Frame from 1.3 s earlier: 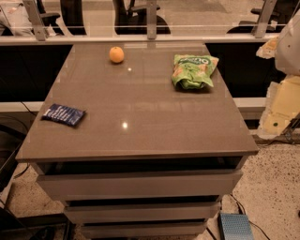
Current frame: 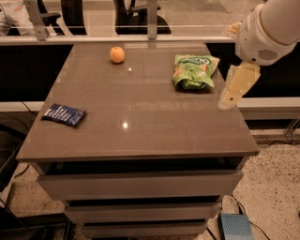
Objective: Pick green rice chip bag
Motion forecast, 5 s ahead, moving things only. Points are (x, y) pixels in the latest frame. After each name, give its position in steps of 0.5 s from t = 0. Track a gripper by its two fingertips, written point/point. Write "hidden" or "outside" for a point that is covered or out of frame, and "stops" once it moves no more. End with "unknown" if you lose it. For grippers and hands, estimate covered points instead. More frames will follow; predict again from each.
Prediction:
robot gripper: (225, 107)/(222, 100) (203, 96)/(201, 88) (191, 92)/(190, 81) (186, 92)/(185, 77) (186, 92)/(185, 75) (185, 91)/(184, 74) (185, 89)/(184, 73) (184, 86)/(184, 72) stops

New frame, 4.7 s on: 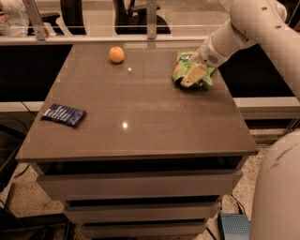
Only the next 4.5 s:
green rice chip bag: (194, 69) (194, 69) (194, 69) (194, 69) (194, 69) (194, 69) (195, 66) (197, 65) (199, 63) (198, 59)
robot gripper: (184, 85)/(184, 72) (184, 85)/(184, 72) (184, 85)/(184, 72) (184, 85)/(184, 72) (184, 85)/(184, 72) (183, 84)/(183, 71) (181, 81)/(181, 67) (182, 76)/(182, 67) (184, 70)/(184, 65) (184, 64)/(183, 60)

